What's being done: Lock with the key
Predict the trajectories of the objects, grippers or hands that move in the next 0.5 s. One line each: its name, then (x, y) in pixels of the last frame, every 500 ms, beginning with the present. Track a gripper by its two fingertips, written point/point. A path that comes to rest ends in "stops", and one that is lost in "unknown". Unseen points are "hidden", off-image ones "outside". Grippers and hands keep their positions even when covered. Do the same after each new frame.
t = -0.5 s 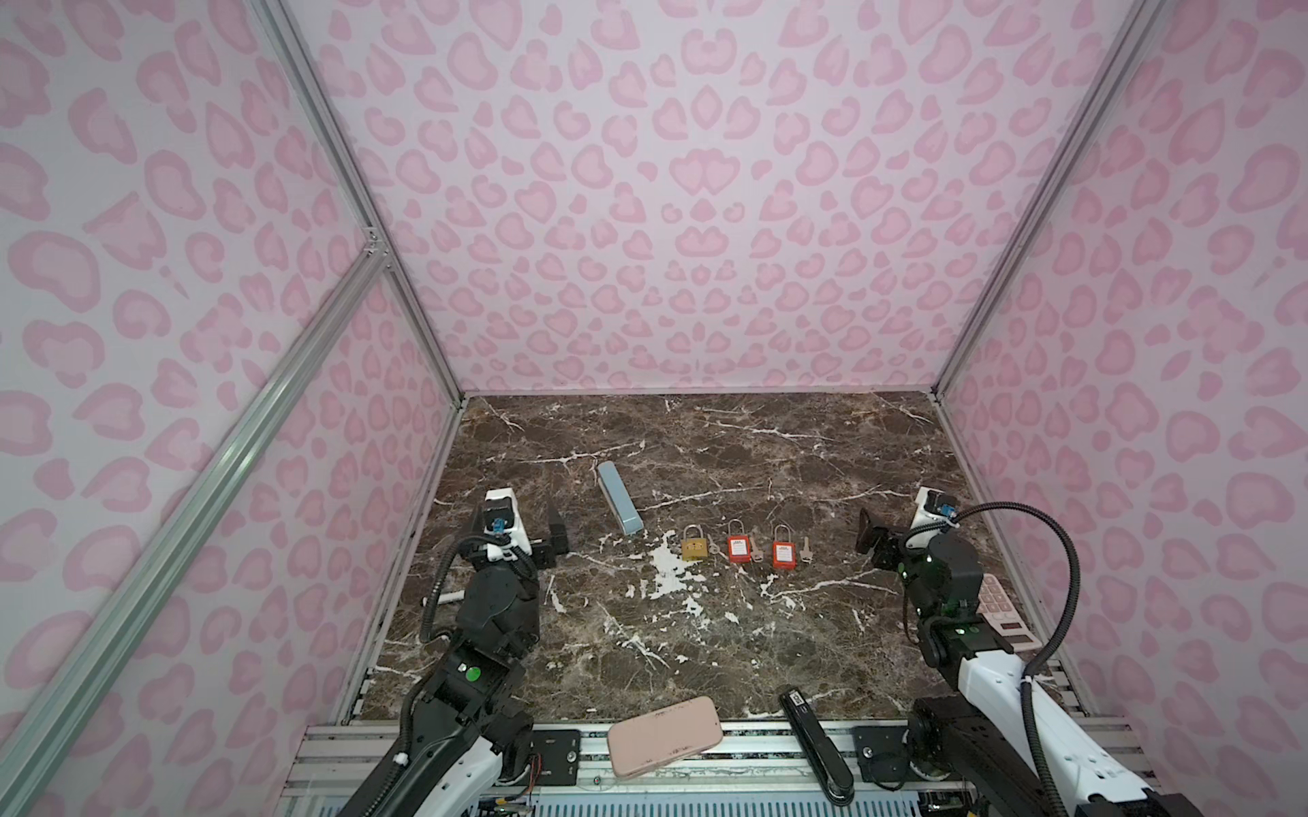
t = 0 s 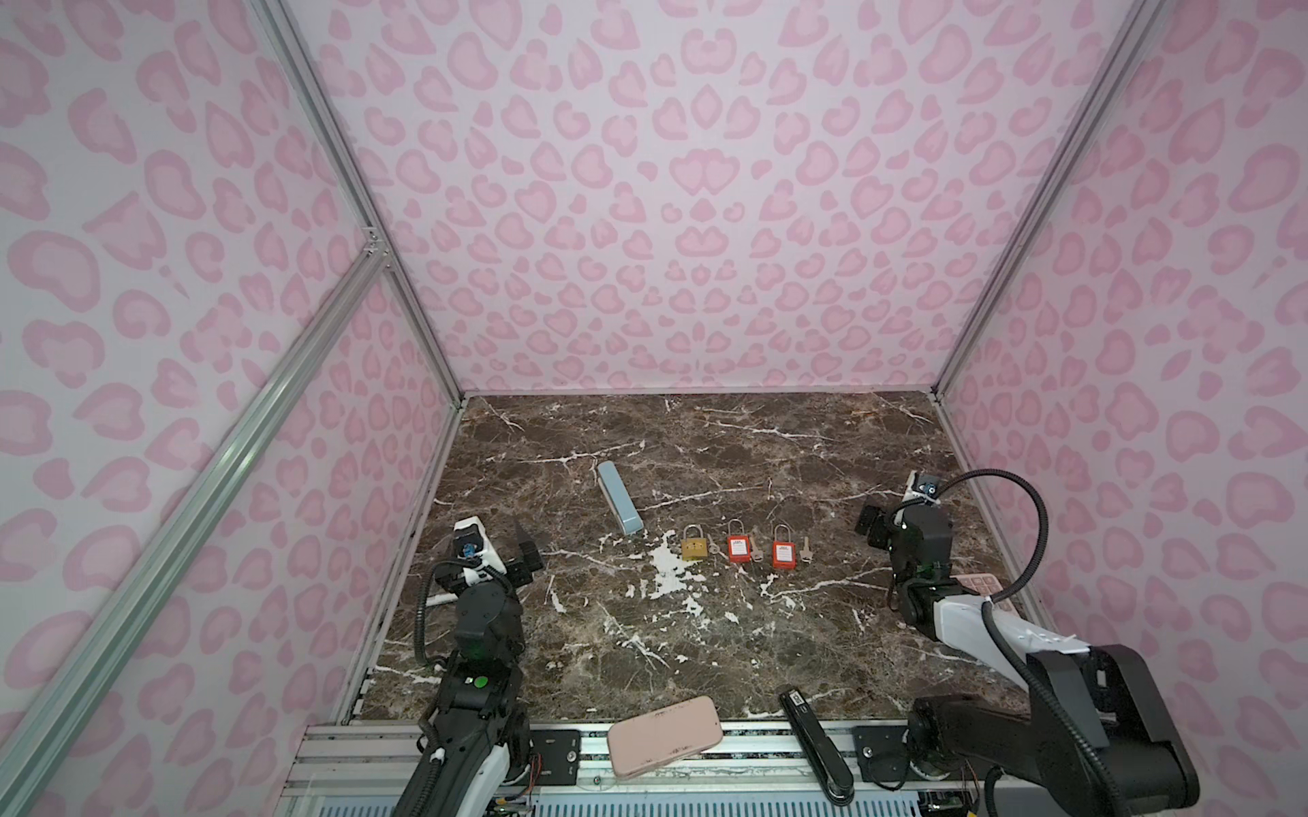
robot's left gripper: (457, 538)/(515, 520) (485, 531)/(537, 519)

